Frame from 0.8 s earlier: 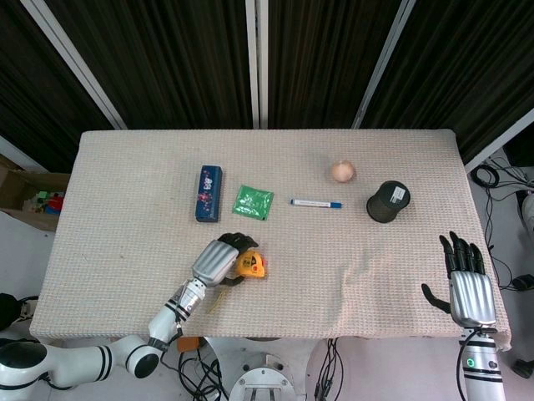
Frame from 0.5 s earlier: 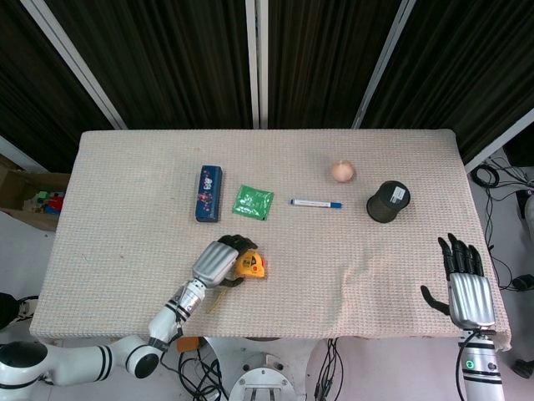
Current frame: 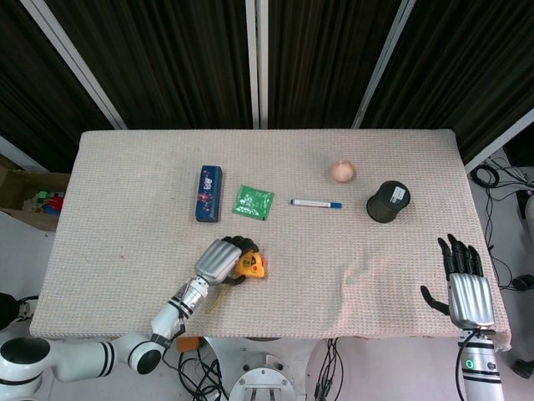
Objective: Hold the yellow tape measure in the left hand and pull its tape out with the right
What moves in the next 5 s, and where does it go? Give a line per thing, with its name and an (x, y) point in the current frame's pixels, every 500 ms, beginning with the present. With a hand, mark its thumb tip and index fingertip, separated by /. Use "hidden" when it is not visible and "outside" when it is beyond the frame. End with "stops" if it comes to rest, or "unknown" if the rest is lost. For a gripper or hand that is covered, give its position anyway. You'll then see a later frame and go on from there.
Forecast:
yellow tape measure: (249, 264) (250, 263) (251, 261) (251, 231) (265, 228) (268, 226) (269, 229) stops
left robot hand: (245, 277)/(258, 251) (246, 276)/(258, 249) (248, 273)/(259, 246) (253, 246)/(252, 213) (269, 244)/(265, 211) (273, 241)/(267, 208) (274, 244)/(269, 211) stops
right robot hand: (422, 287)/(439, 238) (421, 287)/(438, 239) (421, 287)/(436, 239) (394, 272)/(406, 223) (310, 248)/(310, 214) (287, 242)/(289, 222) (284, 239)/(287, 226) (284, 236)/(286, 228) (285, 233)/(287, 227) (286, 231)/(284, 223) (291, 229)/(287, 226)

